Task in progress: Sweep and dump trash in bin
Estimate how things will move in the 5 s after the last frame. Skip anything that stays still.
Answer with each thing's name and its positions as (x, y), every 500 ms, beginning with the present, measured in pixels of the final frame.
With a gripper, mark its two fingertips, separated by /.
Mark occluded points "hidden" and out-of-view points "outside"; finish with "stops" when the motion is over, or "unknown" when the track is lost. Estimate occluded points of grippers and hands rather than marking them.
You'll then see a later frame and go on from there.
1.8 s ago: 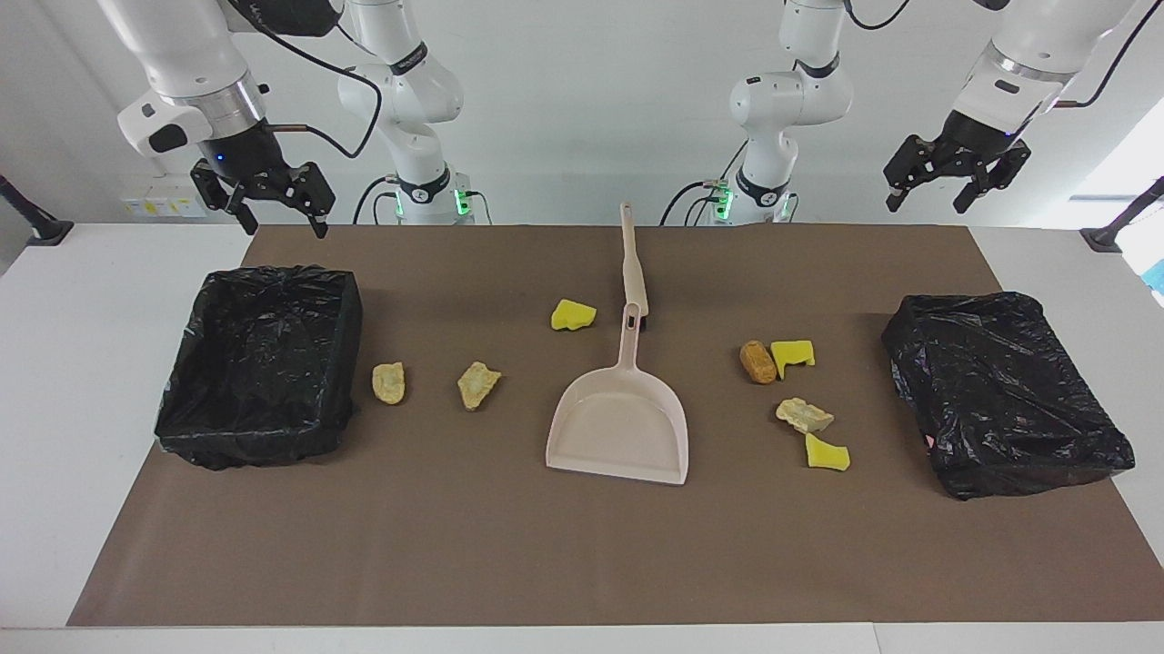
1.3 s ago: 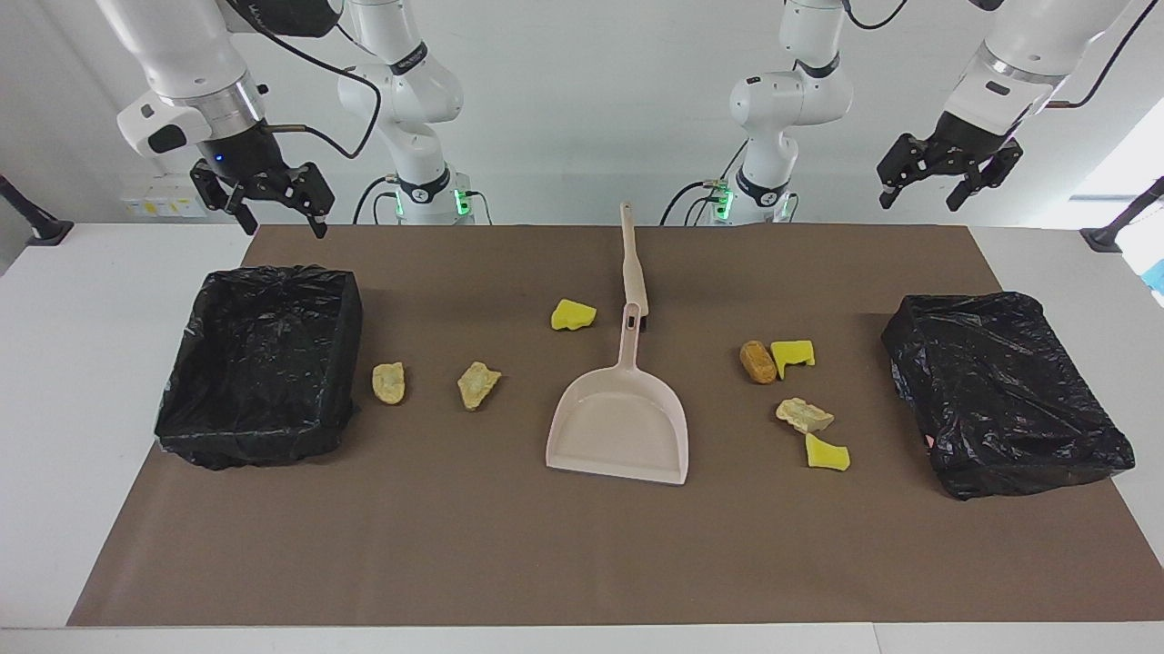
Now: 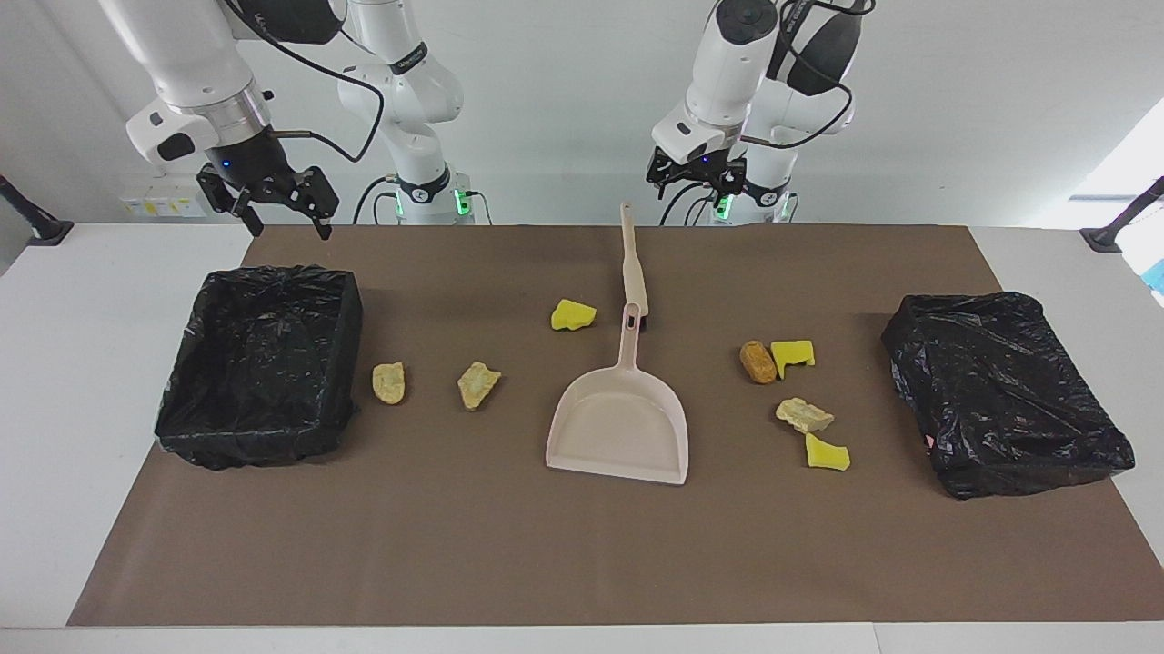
beige hand brush: (633, 273) (633, 273) (633, 273) (633, 273) (631, 273) (646, 271) (703, 265) (784, 273) (860, 307) stops
robot's left gripper: (662, 197)/(713, 204) (608, 221)/(651, 227) (608, 237)/(650, 242) (610, 241)/(652, 245) (621, 246)/(639, 247) (635, 239)/(647, 240) (694, 201)/(707, 202) (760, 231)/(774, 231) (844, 265)/(858, 265) stops
robot's right gripper: (261, 233)/(325, 236) (272, 239)/(334, 242) (272, 241)/(334, 244) (275, 242)/(337, 245) (275, 242)/(337, 245) (279, 243)/(340, 245) (374, 286)/(433, 290) (497, 336)/(551, 344) (586, 332)/(635, 342) (600, 337)/(646, 346) (607, 342)/(633, 346)

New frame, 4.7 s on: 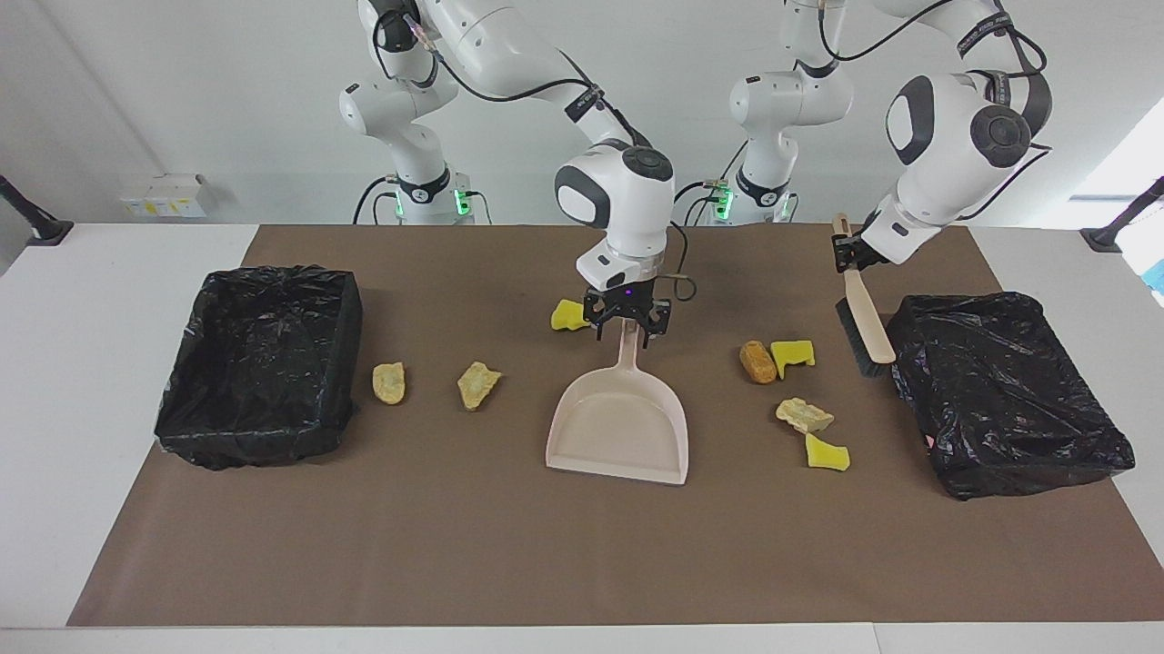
beige dustpan: (618, 416) (620, 414) (627, 407) (616, 384) (606, 370) (612, 372) (622, 376) stops
beige hand brush: (864, 312) (860, 312) (858, 311) (857, 309) (857, 309) (854, 316) (836, 328) (780, 325) (698, 315) (730, 320) (793, 343)
notched yellow sponge piece: (791, 354) (791, 354) (791, 354) (791, 354) (791, 354) (791, 354) (791, 354) (760, 354) (681, 353) (648, 369) (631, 380)
brown nugget: (757, 362) (757, 362) (757, 362) (757, 362) (757, 362) (757, 362) (757, 362) (734, 369) (700, 388) stops
robot's left gripper: (842, 269)/(856, 269) (840, 269)/(854, 269) (839, 268)/(853, 268) (838, 268)/(852, 268) (838, 267)/(852, 266) (835, 274)/(848, 273) (811, 293)/(823, 291) (759, 292)/(771, 289) (680, 281)/(692, 279) (665, 268)/(678, 266) (786, 298)/(800, 297)
robot's right gripper: (601, 339)/(643, 346) (607, 342)/(627, 344) (603, 336)/(620, 335) (565, 319)/(579, 311) (539, 330)/(546, 316) (543, 376)/(543, 361) stops

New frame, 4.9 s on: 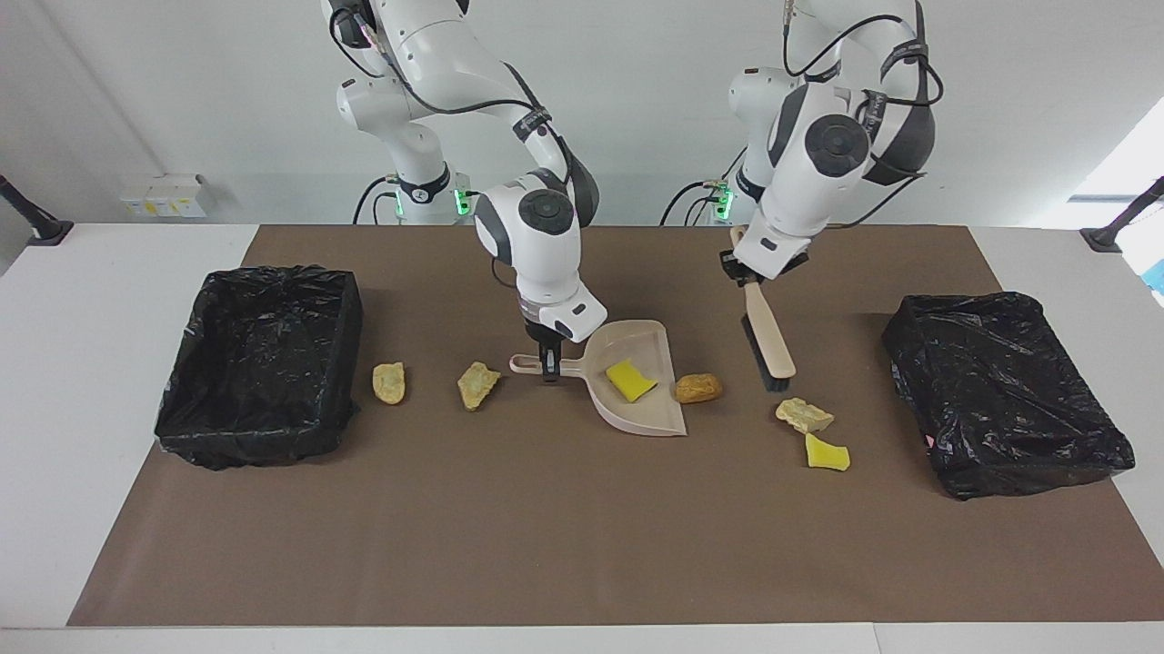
beige dustpan: (626, 374) (631, 376) (633, 375) (635, 374) (638, 375) (639, 377) (641, 380) (610, 375) (531, 359) (410, 339) (287, 313)
beige hand brush: (764, 327) (887, 396) (831, 385) (774, 374) (721, 352) (707, 328) (723, 313) (724, 280) (685, 250) (634, 262) (626, 273)
notched yellow sponge piece: (629, 380) (637, 380) (639, 378) (642, 376) (633, 377) (625, 382) (624, 386) (589, 380) (505, 365) (383, 347) (260, 323)
brown nugget: (698, 389) (700, 389) (702, 388) (704, 387) (676, 374) (657, 376) (649, 380) (617, 374) (538, 357) (419, 336) (295, 311)
pale crumpled scrap: (804, 414) (804, 414) (772, 407) (741, 400) (701, 382) (684, 365) (676, 359) (647, 353) (572, 333) (454, 310) (334, 283)
yellow sponge wedge: (826, 454) (826, 454) (786, 440) (746, 425) (696, 405) (680, 400) (678, 402) (647, 398) (568, 383) (449, 360) (327, 331)
robot's left gripper: (748, 285)/(762, 284) (872, 353)/(888, 354) (836, 360)/(851, 362) (764, 332)/(778, 332) (707, 310)/(720, 310) (687, 281)/(701, 282) (710, 272)/(724, 273) (730, 226)/(745, 226) (672, 202)/(686, 202) (611, 227)/(623, 227) (613, 237)/(625, 236)
robot's right gripper: (551, 381)/(550, 366) (556, 373)/(558, 359) (561, 366)/(563, 353) (561, 368)/(563, 354) (563, 372)/(565, 358) (564, 371)/(567, 358) (566, 372)/(569, 358) (537, 364)/(541, 350) (446, 341)/(453, 325) (294, 327)/(303, 311) (180, 302)/(190, 286)

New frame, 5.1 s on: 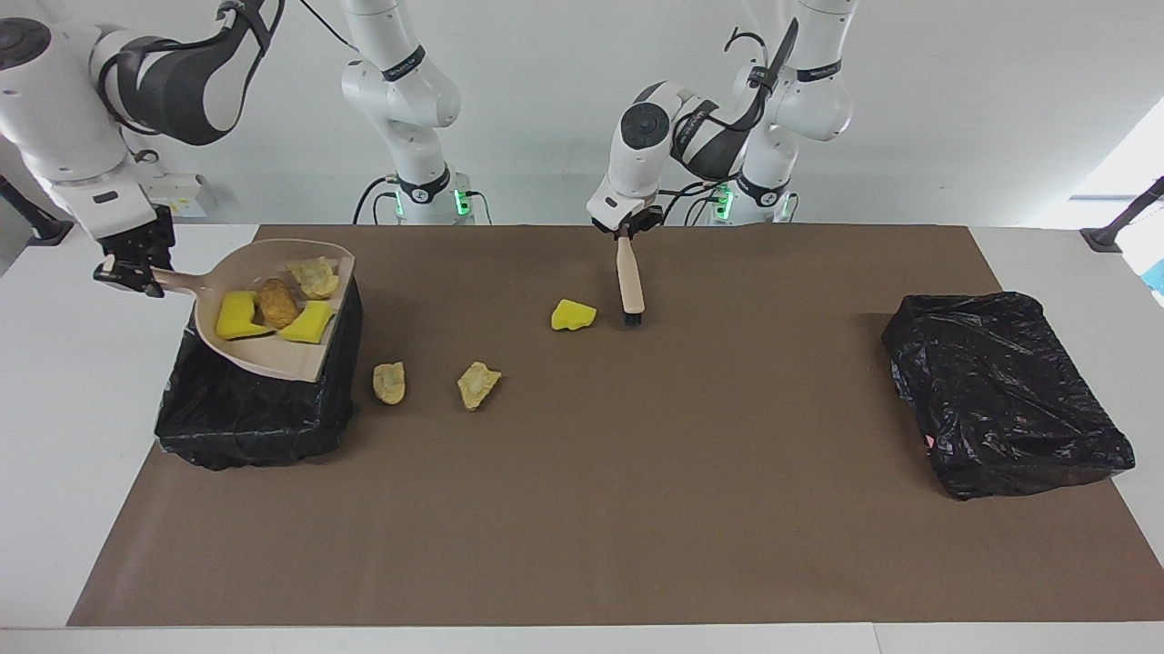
beige dustpan: (267, 305) (202, 289) (200, 295) (206, 307) (201, 301) (187, 287) (174, 278) (176, 281) (231, 302) (314, 331) (416, 360)
notched yellow sponge piece: (238, 316) (173, 294) (171, 301) (190, 314) (217, 322) (223, 314) (225, 311) (228, 330) (229, 376) stops
brown nugget: (275, 303) (211, 283) (211, 291) (229, 310) (278, 325) (292, 332) (291, 336) (291, 336) (291, 336) hidden (291, 336)
pale crumpled scrap: (315, 276) (251, 262) (251, 269) (262, 286) (306, 320) (321, 331) (322, 332) (322, 332) (322, 332) hidden (322, 332)
yellow sponge wedge: (307, 323) (240, 305) (240, 313) (258, 335) (271, 353) (255, 352) (242, 352) (238, 354) hidden (233, 352) (233, 352)
robot's left gripper: (615, 238)/(627, 237) (614, 245)/(626, 245) (615, 249)/(627, 249) (615, 250)/(626, 250) (605, 250)/(636, 249) (623, 263)/(666, 258) (693, 281)/(739, 276) (773, 293)/(823, 296) (857, 288)/(912, 297) (892, 259)/(953, 270) (911, 196)/(978, 209)
robot's right gripper: (158, 295)/(168, 278) (86, 267)/(98, 252) (77, 271)/(88, 255) (89, 278)/(101, 262) (90, 271)/(99, 254) (61, 229)/(72, 211) (53, 224)/(61, 205) (61, 227)/(69, 208) (125, 247)/(139, 232) (232, 260)/(252, 250) (377, 276)/(397, 272)

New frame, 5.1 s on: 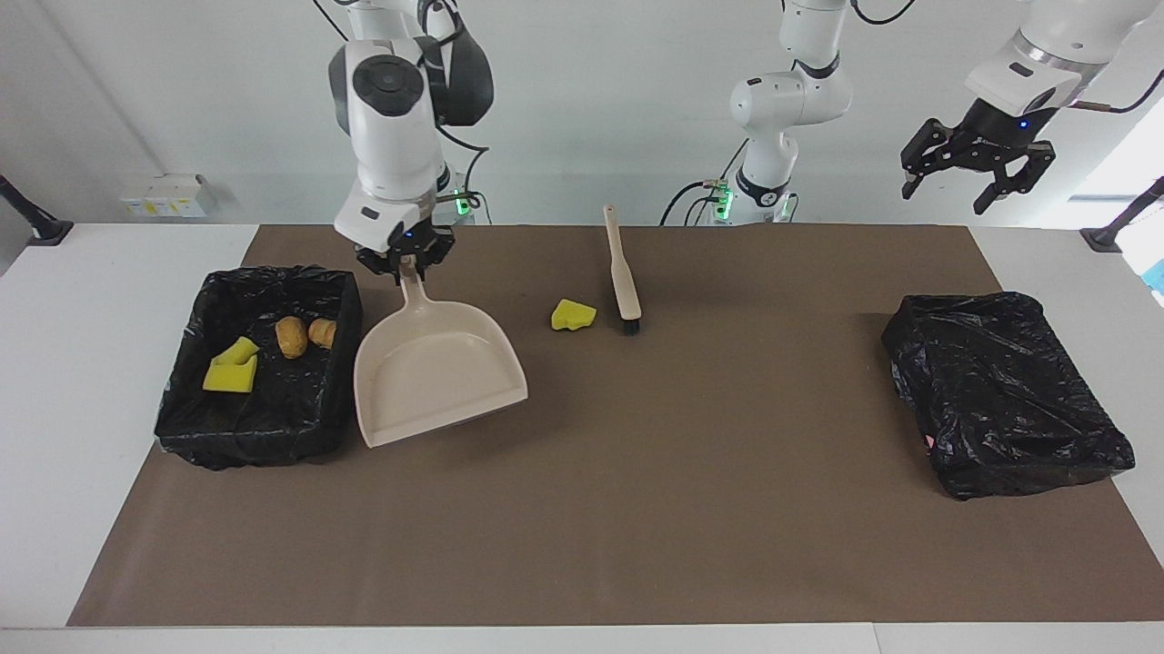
beige dustpan: (436, 365) (528, 420) (604, 454) (636, 463) stops
beige hand brush: (622, 278) (622, 278) (622, 278) (622, 278) (622, 278) (622, 278) (622, 278) (622, 278) (610, 278) (581, 273) (501, 295)
robot's left gripper: (910, 194)/(977, 208) (900, 200)/(965, 214) (890, 199)/(955, 210) (882, 198)/(949, 207) (884, 200)/(949, 205) (887, 202)/(951, 207) (881, 206)/(945, 212) (879, 207)/(944, 212) (877, 207)/(941, 213) (874, 211)/(939, 217) (763, 271)/(824, 276)
robot's right gripper: (402, 282)/(422, 279) (511, 339)/(530, 337) (602, 380)/(620, 380) (617, 380)/(652, 383) (593, 335)/(645, 339) (604, 268)/(652, 269) (600, 235)/(644, 236) (599, 234)/(629, 235) (608, 236)/(620, 236) (588, 220)/(600, 222) (516, 241)/(529, 245)

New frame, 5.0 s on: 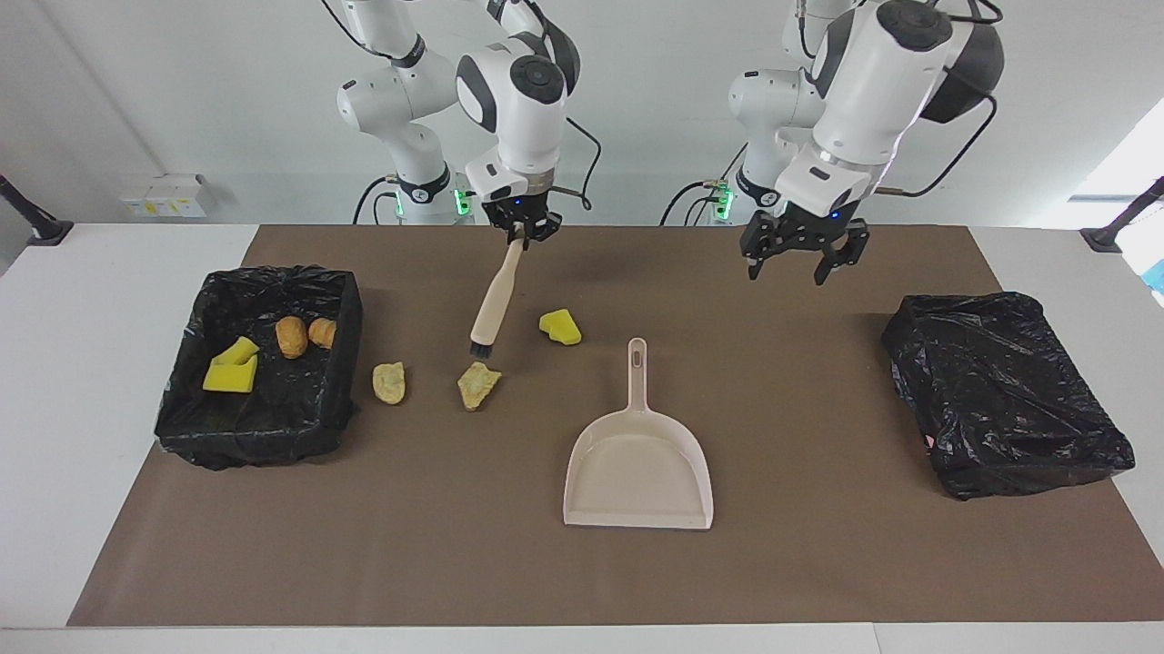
beige dustpan: (638, 461) (638, 461) (638, 461) (638, 461) (632, 463) (628, 463) (652, 449) (734, 394) (709, 342) (678, 340) (661, 345)
beige hand brush: (497, 296) (390, 334) (379, 346) (402, 353) (470, 347) (511, 336) (497, 325) (468, 334) (494, 333) (519, 332) (577, 332)
yellow sponge chunk: (560, 325) (560, 325) (560, 325) (560, 325) (560, 325) (560, 325) (560, 325) (560, 325) (560, 325) (560, 325) (595, 330)
pale oval scrap: (387, 381) (387, 381) (398, 381) (423, 381) (491, 375) (533, 373) (510, 374) (511, 374) (520, 374) (541, 374) (599, 376)
pale angular scrap: (478, 383) (478, 383) (478, 383) (478, 383) (519, 379) (555, 376) (557, 374) (557, 374) (557, 374) (565, 374) (623, 378)
robot's left gripper: (756, 275)/(817, 280) (664, 340)/(719, 342) (621, 362)/(673, 366) (611, 363)/(660, 369) (625, 368)/(647, 371) (629, 366)/(647, 368) (679, 347)/(697, 353) (809, 308)/(825, 321) (794, 289)/(803, 303) (759, 292)/(767, 306) (739, 297)/(747, 310)
robot's right gripper: (511, 243)/(524, 248) (401, 278)/(415, 282) (371, 295)/(385, 298) (397, 298)/(411, 299) (463, 294)/(477, 294) (503, 283)/(516, 281) (481, 269)/(495, 267) (457, 282)/(470, 281) (483, 285)/(495, 284) (512, 288)/(525, 288) (569, 293)/(582, 292)

